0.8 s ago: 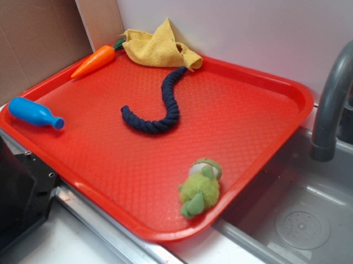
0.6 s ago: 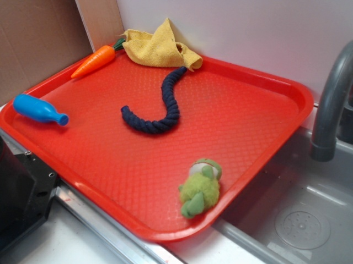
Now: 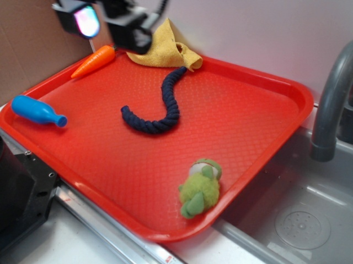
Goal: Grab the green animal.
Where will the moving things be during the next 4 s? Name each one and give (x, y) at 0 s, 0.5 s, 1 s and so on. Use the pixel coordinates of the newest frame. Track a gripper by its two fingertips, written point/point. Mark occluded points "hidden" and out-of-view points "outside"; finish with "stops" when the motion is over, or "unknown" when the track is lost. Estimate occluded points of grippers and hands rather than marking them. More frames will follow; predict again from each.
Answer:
green plush animal: (201, 188) (201, 188) (201, 188) (201, 188) (195, 177) (188, 164) (158, 131) (95, 68) (32, 6)
robot's right gripper: (104, 38)/(145, 49) (132, 53)/(179, 64) (179, 112)/(231, 124) (185, 164)/(238, 175) (197, 184)/(241, 203) (196, 184)/(224, 197) (180, 105)/(202, 119) (109, 18)/(131, 27) outside

